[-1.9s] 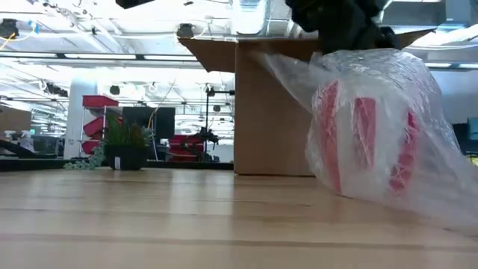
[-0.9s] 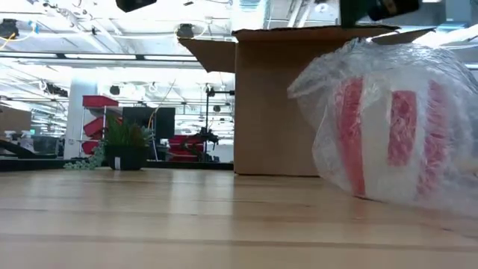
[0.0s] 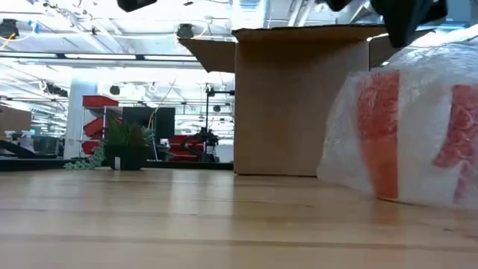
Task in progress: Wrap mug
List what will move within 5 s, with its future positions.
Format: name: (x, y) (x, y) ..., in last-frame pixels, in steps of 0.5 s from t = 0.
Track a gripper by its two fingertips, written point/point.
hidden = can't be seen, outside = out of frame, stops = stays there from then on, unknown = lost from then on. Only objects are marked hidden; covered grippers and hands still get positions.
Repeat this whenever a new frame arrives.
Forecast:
bubble-wrapped red and white mug: (418, 127) (418, 127) (418, 126) (420, 128) (416, 128) (413, 128) (410, 83) (407, 37) hidden hidden hidden
right gripper: (396, 48)/(404, 47) (381, 70)/(397, 69) (400, 57)/(409, 55) (406, 81)/(420, 78) (412, 72)/(424, 71) (418, 64)/(427, 63) outside outside outside outside outside

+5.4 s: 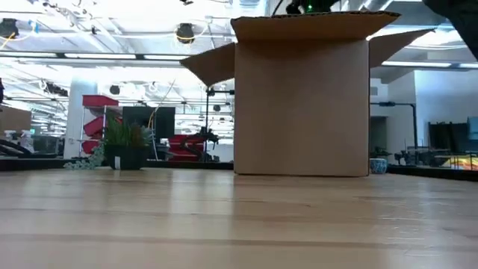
brown cardboard box: (302, 103) (297, 96) (285, 96) (285, 96) (285, 96) (288, 96) (289, 96) (290, 96) (290, 96) (293, 96) (296, 95)
left gripper: outside outside outside (122, 36)/(127, 36) (125, 87)/(130, 87) (179, 61)/(183, 60) (212, 15)/(215, 16) (219, 4)/(222, 5) (226, 7)/(229, 9) (242, 19)/(245, 21) (249, 19)/(252, 21)
right gripper: (306, 58)/(321, 58) (305, 39)/(318, 39) outside outside outside outside outside outside outside (408, 21)/(412, 22) (372, 17)/(376, 19)

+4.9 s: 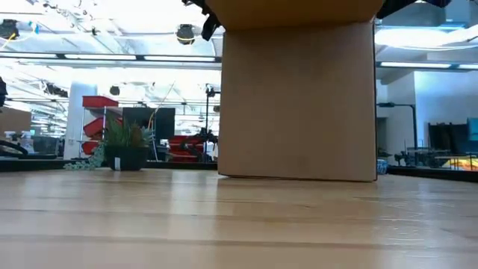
brown cardboard box: (298, 96) (288, 95) (279, 94) (272, 96) (270, 96) (270, 96) (270, 96) (274, 96) (340, 91) (343, 91) (344, 91)
left gripper: (249, 19)/(252, 21) (247, 19)/(250, 21) (246, 19)/(249, 20) (248, 17)/(251, 18) (248, 18)/(251, 19) (248, 18)/(251, 19) (246, 18)/(249, 19) (223, 51)/(226, 49) (254, 33)/(258, 31) (279, 24)/(282, 22) outside
right gripper: (375, 16)/(379, 19) (360, 19)/(364, 22) (347, 21)/(351, 25) (340, 21)/(344, 25) (325, 32)/(329, 37) (335, 6)/(338, 9) (300, 15)/(305, 19) (311, 25)/(315, 29) outside outside outside

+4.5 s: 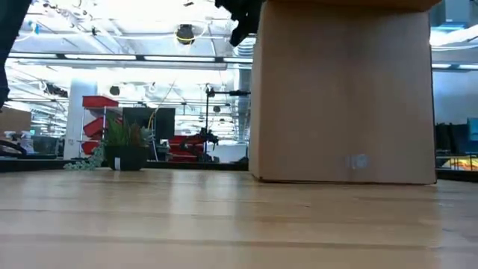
brown cardboard box: (343, 91) (344, 91) (345, 91) (346, 91) (361, 92) (350, 94) (345, 95) (344, 98) (344, 101) (344, 103) (332, 101)
left gripper: (279, 24)/(282, 22) outside outside outside outside (284, 5)/(285, 2) (284, 8)/(286, 6) (291, 22)/(293, 20) (298, 35)/(300, 34) (300, 43)/(303, 41) (280, 45)/(283, 44)
right gripper: outside outside outside outside outside outside outside outside outside (359, 36)/(367, 36) (348, 32)/(355, 32)

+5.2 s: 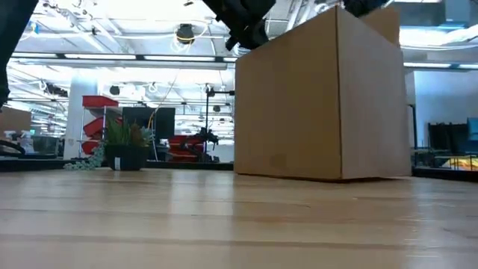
brown cardboard box: (323, 101) (322, 101) (319, 101) (313, 101) (306, 100) (308, 97) (302, 96) (297, 94) (294, 93) (299, 92) (304, 92)
left gripper: (267, 47)/(271, 46) (266, 46)/(270, 45) (264, 44)/(268, 43) (260, 44)/(264, 43) (252, 46)/(256, 45) (245, 32)/(249, 31) (241, 27)/(245, 26) (236, 23)/(241, 21) (233, 20)/(237, 19) (232, 28)/(236, 27) (231, 36)/(235, 35)
right gripper: (344, 30)/(352, 30) (323, 26)/(330, 26) outside (332, 25)/(339, 26) (309, 33)/(317, 34) (288, 25)/(296, 27) (286, 23)/(293, 24) (283, 20)/(290, 22) (282, 18)/(289, 19) (287, 16)/(295, 18) (293, 15)/(300, 16)

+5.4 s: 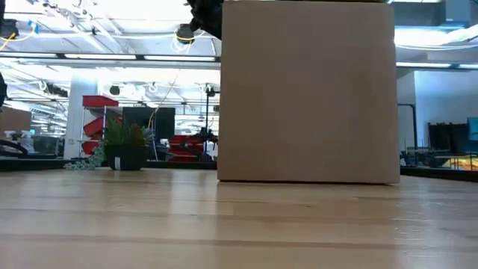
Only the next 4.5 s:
brown cardboard box: (308, 92) (308, 92) (308, 92) (308, 92) (308, 92) (308, 92) (308, 92) (297, 90) stops
left gripper: (230, 43)/(235, 41) (236, 25)/(241, 23) (242, 7)/(247, 5) outside outside outside (166, 0)/(169, 0) (135, 2)/(138, 1) (105, 2)/(108, 0) (129, 38)/(130, 34)

